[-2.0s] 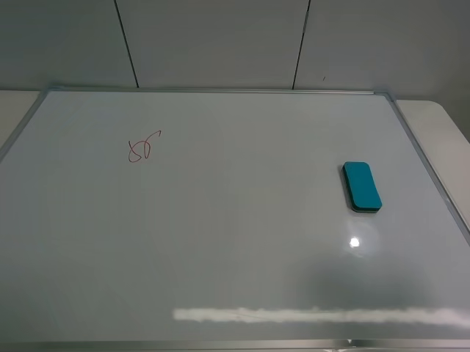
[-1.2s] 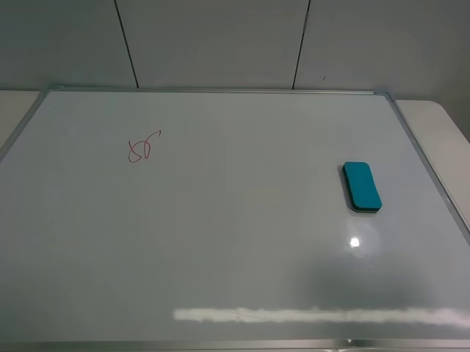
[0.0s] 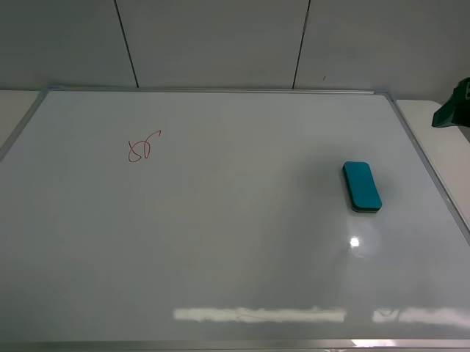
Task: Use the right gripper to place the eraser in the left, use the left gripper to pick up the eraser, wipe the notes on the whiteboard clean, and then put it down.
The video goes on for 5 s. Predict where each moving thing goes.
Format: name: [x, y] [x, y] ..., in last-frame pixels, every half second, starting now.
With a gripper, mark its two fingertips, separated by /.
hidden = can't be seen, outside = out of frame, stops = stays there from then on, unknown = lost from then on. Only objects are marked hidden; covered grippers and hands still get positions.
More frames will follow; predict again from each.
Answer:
teal whiteboard eraser: [362, 187] [362, 187] [362, 187] [362, 187] [362, 187] [362, 187] [351, 183] [336, 180] [238, 197] [146, 210] [76, 208]
right gripper: [433, 126]/[469, 123] [417, 154]/[468, 150] [358, 169]/[410, 162] [356, 170]/[392, 166] [364, 169]/[381, 167] [367, 174]/[371, 174] [354, 177]/[358, 178] [336, 179]/[341, 180] [239, 196]/[243, 196] [147, 208]/[151, 209] [76, 205]/[81, 205]

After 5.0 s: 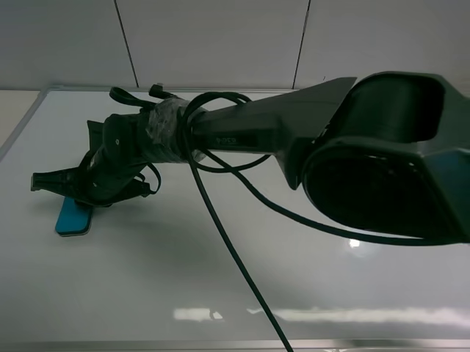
right gripper: [76, 205]/[81, 205] [68, 182]/[73, 183] [73, 133]/[77, 133] [150, 87]/[155, 88] [279, 56]/[284, 56] [412, 46]/[416, 47] outside outside outside outside outside

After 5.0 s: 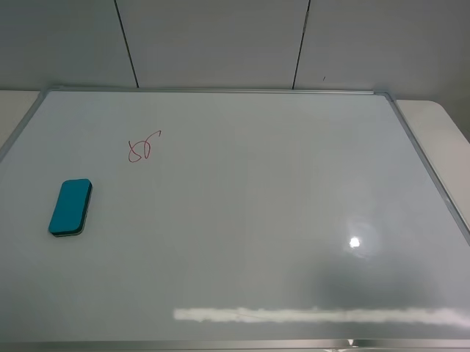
left gripper: outside outside outside outside outside outside outside [0, 183]/[12, 182] [4, 175]/[65, 173] [26, 182]/[92, 181] [36, 192]/[99, 192]

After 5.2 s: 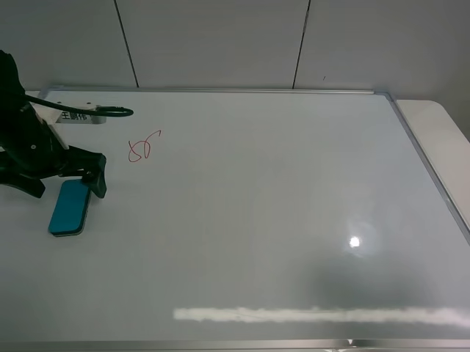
teal whiteboard eraser: [70, 208] [70, 208] [72, 208] [76, 208] [79, 191] [91, 153] [104, 145] [128, 151] [158, 159] [182, 164] [159, 150]
left gripper: [40, 196]/[102, 197] [46, 200]/[105, 201] [51, 206]/[102, 207] [62, 205]/[90, 205] [64, 189]/[92, 188] [77, 150]/[104, 150] [92, 142]/[116, 141] [117, 147]/[139, 148] [147, 153]/[170, 156] [171, 158]/[193, 162] [148, 145]/[170, 147]

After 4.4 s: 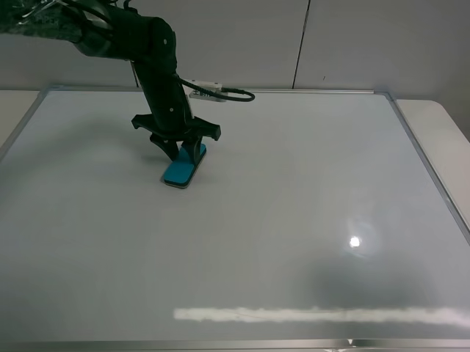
teal whiteboard eraser: [184, 166] [162, 151] [139, 137] [128, 131] [125, 130] [121, 130] [120, 129] [132, 133] [136, 161] [134, 193] [148, 196]
left gripper: [174, 159]/[196, 164] [151, 147]/[173, 149] [128, 135]/[149, 134] [117, 129]/[138, 128] [114, 127]/[135, 128] [111, 126]/[132, 128] [110, 125]/[131, 128] [119, 128]/[143, 131] [121, 158]/[147, 159] [119, 190]/[145, 190] [116, 183]/[154, 187]

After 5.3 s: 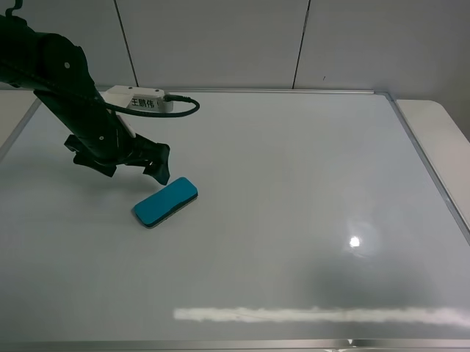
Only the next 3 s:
left gripper: [112, 176]/[164, 184] [87, 133]/[146, 146] outside outside outside outside outside

